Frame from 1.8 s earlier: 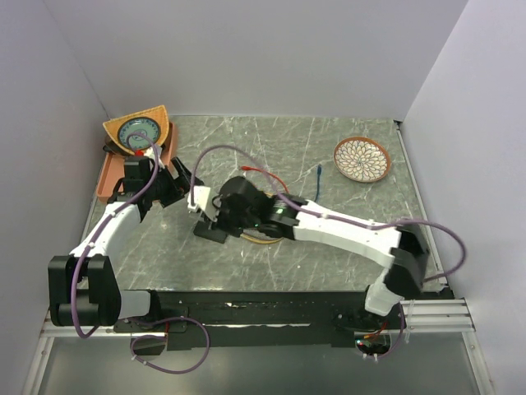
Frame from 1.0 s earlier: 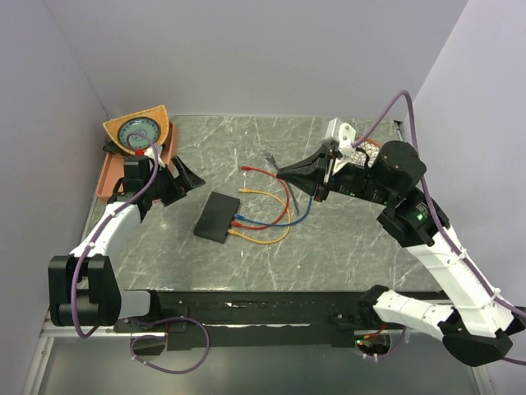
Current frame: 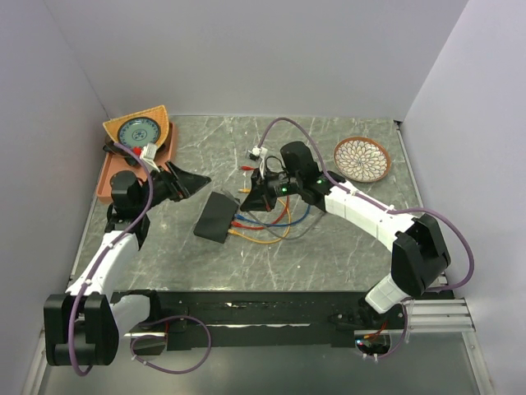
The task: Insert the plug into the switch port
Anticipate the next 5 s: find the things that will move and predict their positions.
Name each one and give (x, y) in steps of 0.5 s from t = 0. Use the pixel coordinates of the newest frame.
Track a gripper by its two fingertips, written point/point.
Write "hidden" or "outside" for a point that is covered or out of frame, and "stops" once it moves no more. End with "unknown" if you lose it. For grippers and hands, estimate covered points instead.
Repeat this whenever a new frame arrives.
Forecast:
grey network cable: (276, 229) (274, 229) (272, 229) (272, 228) (270, 219) (268, 213) stops
robot's left gripper: (200, 181)/(209, 178) (216, 184)/(222, 186) (223, 183)/(227, 186) (227, 184)/(228, 185) (224, 174)/(224, 174) (219, 169)/(219, 168) (219, 173)/(219, 172) stops
robot's right gripper: (241, 207)/(241, 207) (238, 208)/(238, 208) (239, 206)/(239, 206) (238, 206)/(238, 206) (239, 205)/(244, 195) (219, 191)/(237, 170) (225, 189)/(238, 176) (222, 188)/(232, 178) (218, 189)/(228, 179) (222, 184)/(223, 183) (219, 186)/(224, 181)

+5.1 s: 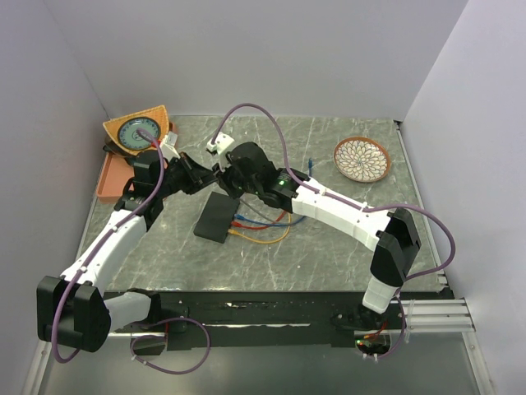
grey network cable: (265, 214) (265, 214) (265, 217) (270, 222) (283, 226) (295, 226) (293, 228) stops
robot's left gripper: (219, 175)/(219, 175) (220, 176)/(220, 175) (219, 176)/(220, 176) (212, 180)/(227, 168) (198, 183)/(215, 169) (196, 193)/(214, 181) (208, 197)/(224, 189) (213, 197)/(226, 190) stops
robot's right gripper: (220, 185)/(222, 182) (218, 186)/(223, 181) (220, 184)/(220, 184) (224, 191)/(224, 191) (244, 198)/(244, 198) (258, 208)/(258, 208) (257, 210)/(257, 210) (251, 215)/(251, 215) (247, 215)/(247, 215) stops

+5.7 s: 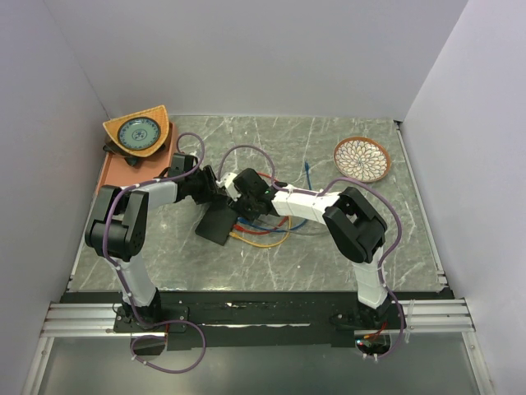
robot's left gripper: (215, 199)/(226, 194) (215, 199)/(226, 194) (215, 199)/(226, 194) (215, 199)/(225, 194) (214, 198)/(224, 194) (215, 197)/(225, 193) (215, 195)/(224, 191) (216, 194)/(225, 191) (215, 194)/(228, 190) (202, 200)/(224, 191) (190, 177)/(212, 168)
robot's right gripper: (244, 219)/(251, 210) (246, 219)/(251, 213) (247, 217)/(249, 215) (247, 217)/(248, 215) (245, 214)/(246, 212) (243, 214)/(245, 212) (242, 212)/(243, 210) (242, 212)/(243, 210) (242, 212)/(243, 211) (232, 207)/(239, 200) (230, 195)/(249, 176)

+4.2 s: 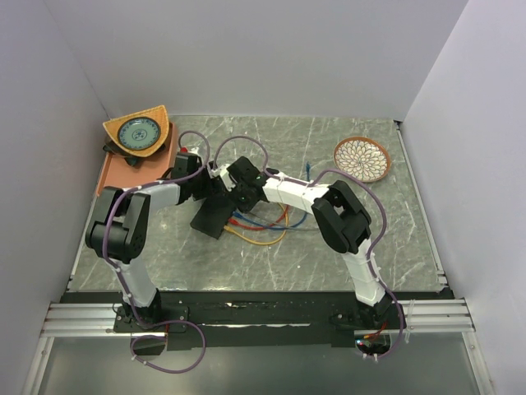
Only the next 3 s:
robot's left gripper: (212, 194)/(229, 188) (197, 197)/(219, 187) (187, 173)/(209, 164) (184, 174)/(205, 166) (184, 185)/(205, 178) (173, 182)/(194, 174) (158, 179)/(181, 168)
robot's right gripper: (240, 210)/(242, 208) (230, 206)/(241, 193) (232, 189)/(252, 170) (259, 207)/(282, 190) (268, 218)/(291, 204) (272, 209)/(295, 194) (274, 193)/(300, 182)

